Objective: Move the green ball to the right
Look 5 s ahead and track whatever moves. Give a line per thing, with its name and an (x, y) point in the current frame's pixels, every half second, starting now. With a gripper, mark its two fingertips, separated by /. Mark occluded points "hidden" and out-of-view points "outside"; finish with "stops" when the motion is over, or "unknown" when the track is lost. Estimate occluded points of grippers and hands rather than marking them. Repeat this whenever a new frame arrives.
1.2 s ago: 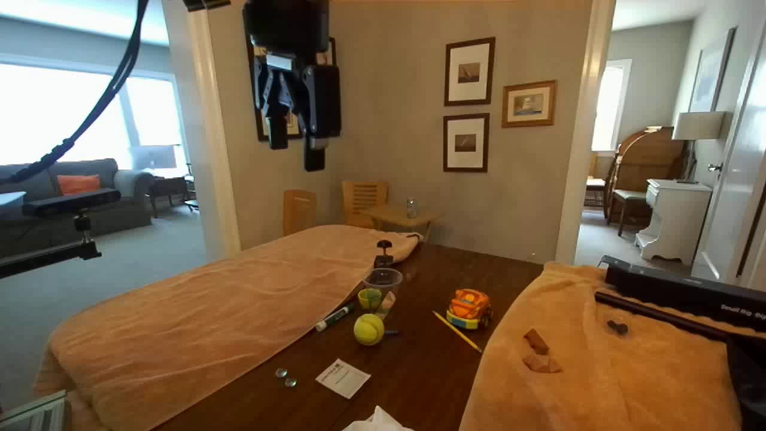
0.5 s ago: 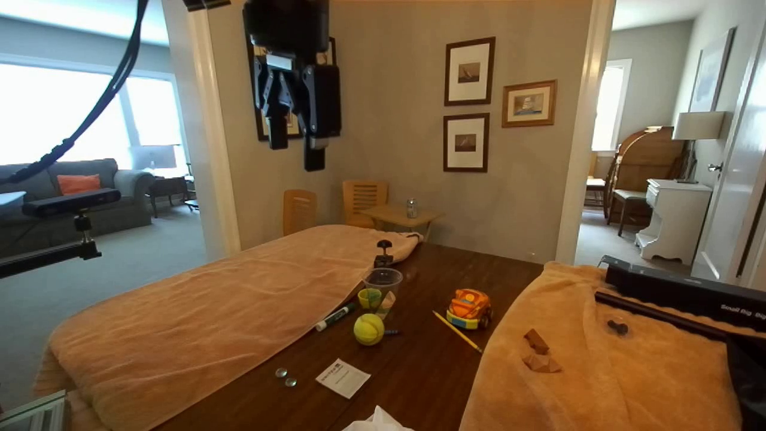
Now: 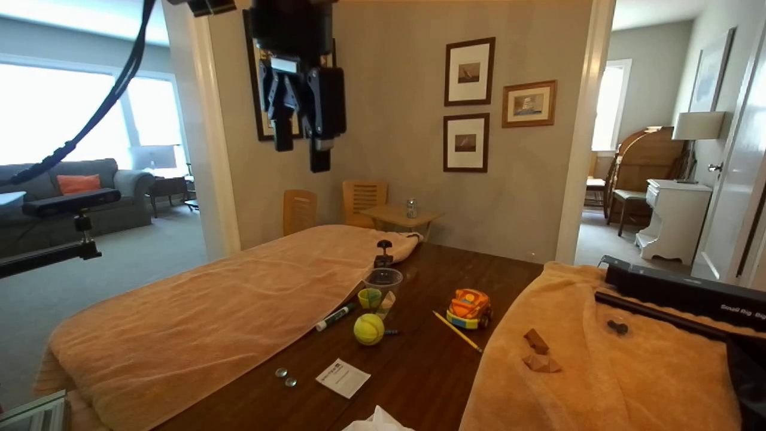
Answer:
green tennis ball: (369, 329) (369, 329) (369, 329) (369, 329) (369, 329) (369, 329) (369, 329) (368, 327) (372, 316) (409, 316) (457, 328)
gripper: (323, 171)/(290, 153) (370, 246)/(338, 229) (372, 306)/(343, 284) (374, 311)/(344, 289) (383, 332)/(354, 309) (375, 330)/(346, 311) (381, 333)/(351, 315) (381, 335)/(360, 323) (380, 320)/(359, 309) (418, 319)/(395, 306) (470, 336)/(446, 316)

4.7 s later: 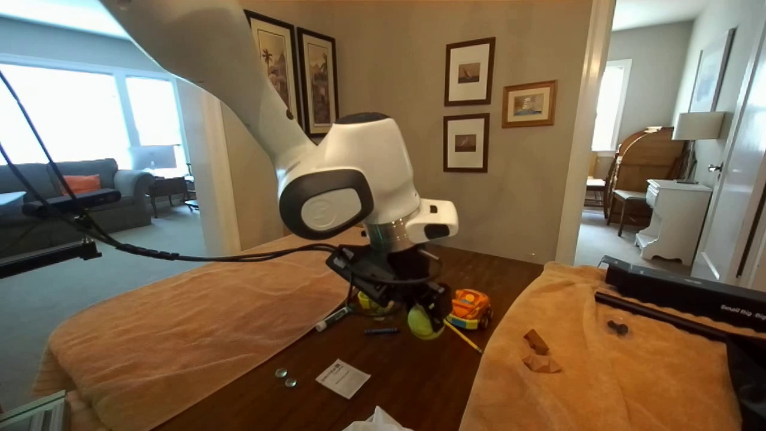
green tennis ball: (426, 321) (472, 332) (484, 347) (494, 363) (499, 376) (499, 385) stops
gripper: (436, 327)/(413, 312) (485, 341)/(461, 320) (501, 375)/(483, 347) (492, 379)/(487, 348) (494, 391)/(503, 362) (486, 394)/(507, 372) (484, 394)/(512, 371) (487, 368)/(511, 335) (445, 311)/(454, 280) (401, 279)/(397, 251) (362, 261)/(345, 237)

